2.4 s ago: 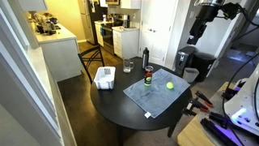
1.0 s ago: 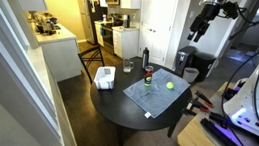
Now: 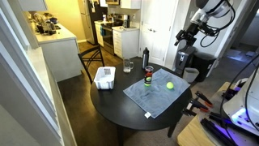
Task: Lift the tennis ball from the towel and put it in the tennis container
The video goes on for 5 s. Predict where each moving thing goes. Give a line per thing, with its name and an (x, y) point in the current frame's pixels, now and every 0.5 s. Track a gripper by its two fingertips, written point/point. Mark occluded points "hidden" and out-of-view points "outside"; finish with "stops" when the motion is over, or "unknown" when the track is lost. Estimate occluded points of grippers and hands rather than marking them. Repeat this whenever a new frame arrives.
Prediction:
gripper: (184, 51)/(176, 46) (185, 58)/(177, 54) (184, 63)/(175, 59) (180, 67)/(171, 64) (181, 74)/(172, 70) (181, 74)/(172, 70) (181, 74)/(172, 70) (175, 81)/(166, 77) (170, 83)/(161, 80) stops

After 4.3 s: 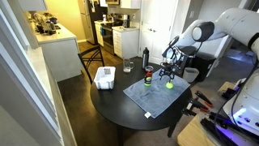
yellow tennis ball: (170, 85) (170, 85) (170, 85) (170, 85) (169, 85) (168, 83) (164, 79) (160, 74) (156, 71) (151, 67) (150, 64)
gripper: (169, 83)/(161, 81) (170, 82)/(161, 80) (172, 85)/(163, 84) (173, 86)/(164, 85) (174, 86)/(166, 85) (173, 87)/(167, 86) (171, 83)/(165, 82) (164, 77)/(158, 75) (155, 72)/(150, 71) (153, 69)/(147, 67) (152, 68)/(147, 66)

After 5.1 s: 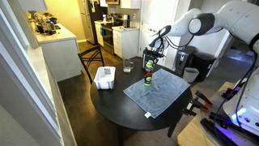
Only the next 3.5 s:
yellow tennis ball: (150, 64) (149, 61) (151, 63) (152, 64) (152, 64) (149, 70) stops

